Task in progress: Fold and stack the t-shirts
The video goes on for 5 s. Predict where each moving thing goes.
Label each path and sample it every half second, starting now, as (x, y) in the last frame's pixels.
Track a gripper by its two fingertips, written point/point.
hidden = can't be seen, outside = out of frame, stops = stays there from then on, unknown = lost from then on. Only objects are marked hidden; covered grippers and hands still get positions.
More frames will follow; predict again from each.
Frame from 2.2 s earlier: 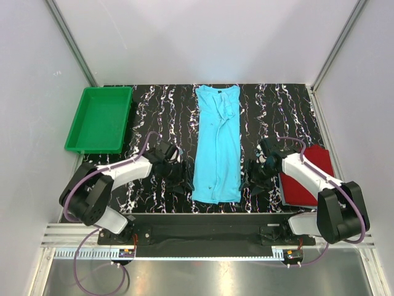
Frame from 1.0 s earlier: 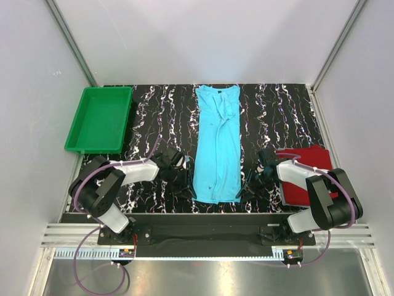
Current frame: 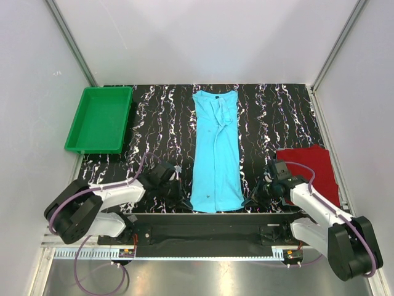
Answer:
turquoise t-shirt: (217, 153) (218, 148) (217, 133) (217, 129) (217, 128) (217, 128) (217, 128) (217, 129) (217, 129) (217, 130) (215, 135)
robot's left gripper: (192, 207)/(192, 207) (203, 182)/(203, 182) (204, 139)/(204, 139) (201, 130)/(201, 130) (201, 129)/(201, 129) (199, 129)/(200, 129) (190, 127)/(196, 122) (206, 142)/(209, 140) (198, 161)/(200, 160) (203, 156)/(206, 154) (201, 171)/(204, 169)
robot's right gripper: (243, 205)/(243, 205) (242, 189)/(242, 189) (238, 146)/(238, 146) (239, 132)/(239, 132) (237, 132)/(237, 132) (238, 129)/(238, 130) (246, 115)/(249, 118) (234, 144)/(234, 144) (234, 164)/(234, 164) (233, 157)/(233, 157) (234, 170)/(234, 170)

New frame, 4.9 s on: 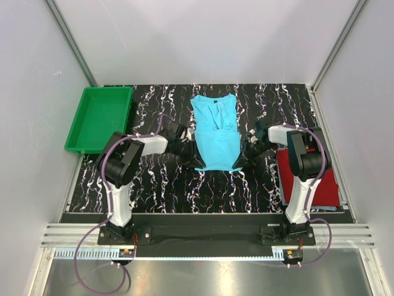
turquoise t-shirt: (216, 133) (213, 144) (213, 144) (213, 144) (212, 144) (212, 144) (212, 144) (212, 144) (213, 145) (213, 148) (212, 163)
robot's left gripper: (202, 168)/(205, 166) (197, 176)/(201, 174) (196, 151)/(200, 148) (192, 150)/(197, 147) (182, 167)/(190, 161) (189, 190)/(195, 181) (189, 186)/(191, 179) (191, 184)/(193, 177) (191, 182)/(192, 179) (191, 181)/(191, 181) (192, 193)/(192, 193)
robot's right gripper: (234, 167)/(234, 168) (235, 172)/(236, 173) (231, 148)/(232, 149) (239, 145)/(242, 148) (243, 160)/(249, 166) (236, 180)/(242, 188) (234, 177)/(239, 185) (234, 177)/(238, 183) (234, 178)/(236, 181) (236, 183)/(236, 183) (238, 198)/(238, 198)

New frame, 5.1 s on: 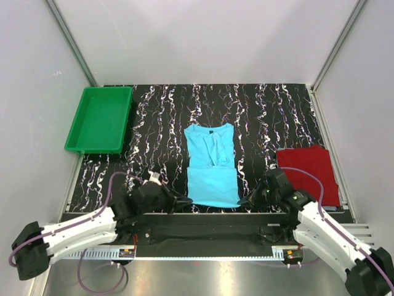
turquoise t-shirt: (212, 166) (210, 162) (209, 157) (209, 151) (208, 145) (208, 141) (209, 139) (209, 139) (208, 138) stops
robot's left gripper: (191, 200)/(191, 200) (194, 182)/(194, 182) (187, 149)/(187, 149) (188, 131)/(188, 131) (191, 121)/(191, 121) (191, 116)/(192, 115) (186, 108)/(191, 103) (204, 119)/(208, 116) (199, 121)/(202, 118) (196, 115)/(199, 112) (204, 135)/(207, 132)
robot's right gripper: (239, 203)/(239, 203) (237, 189)/(237, 189) (237, 158)/(237, 158) (236, 139)/(236, 139) (236, 130)/(236, 130) (234, 125)/(234, 125) (247, 103)/(251, 109) (226, 122)/(227, 124) (226, 121)/(226, 122) (238, 113)/(240, 117) (214, 147)/(214, 148)

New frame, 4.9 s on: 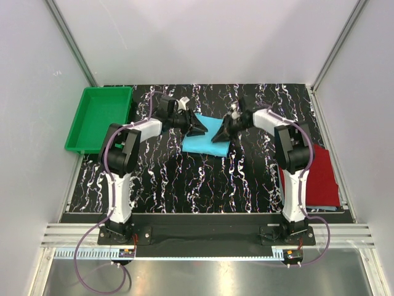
robot's left gripper: (204, 133)/(207, 130) (200, 141)/(203, 138) (213, 145)/(216, 143) (209, 153)/(212, 151) (204, 159)/(212, 154) (211, 168)/(216, 157) (216, 160)/(218, 151) (217, 155)/(218, 153) (211, 154)/(211, 154) (213, 154)/(213, 154) (213, 151)/(213, 151)
robot's right gripper: (213, 141)/(214, 141) (226, 148)/(227, 149) (225, 138)/(226, 139) (225, 127)/(226, 130) (235, 119)/(239, 125) (243, 134)/(248, 140) (245, 138)/(250, 143) (243, 138)/(249, 145) (235, 134)/(242, 141) (224, 135)/(231, 144) (223, 140)/(230, 149)

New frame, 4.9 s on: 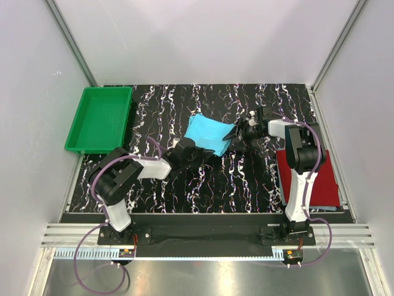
turquoise t-shirt: (209, 135) (209, 136) (209, 137) (226, 142) (256, 141) (282, 137) (299, 136) (303, 143) (303, 156) (300, 170) (302, 175)
robot's left gripper: (213, 151)/(213, 151) (214, 148)/(214, 148) (211, 154)/(212, 152) (204, 176)/(207, 175) (200, 182)/(203, 183) (196, 184)/(198, 185) (197, 185)/(199, 186) (197, 187)/(199, 187) (198, 188)/(199, 189) stops
robot's right gripper: (223, 140)/(230, 149) (221, 137)/(227, 147) (226, 140)/(226, 140) (243, 135)/(243, 135) (270, 125)/(270, 125) (291, 120)/(291, 120) (310, 120)/(310, 120) (316, 130)/(316, 130) (323, 146)/(323, 146) (320, 177)/(320, 177) (316, 186)/(324, 202)

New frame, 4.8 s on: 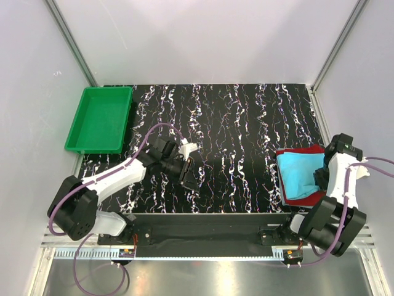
robot's left gripper: (198, 189)/(199, 190) (196, 191)/(197, 191) (216, 185)/(220, 186) (274, 190)/(280, 190) (280, 193)/(287, 192) (283, 197)/(287, 197) (284, 194)/(290, 193) (286, 194)/(293, 193) (286, 195)/(293, 194) (288, 197)/(288, 197) (285, 198)/(285, 197)
robot's right gripper: (319, 187)/(321, 193) (314, 171)/(322, 185) (306, 172)/(311, 179) (326, 188)/(328, 190) (326, 193)/(326, 193) stops

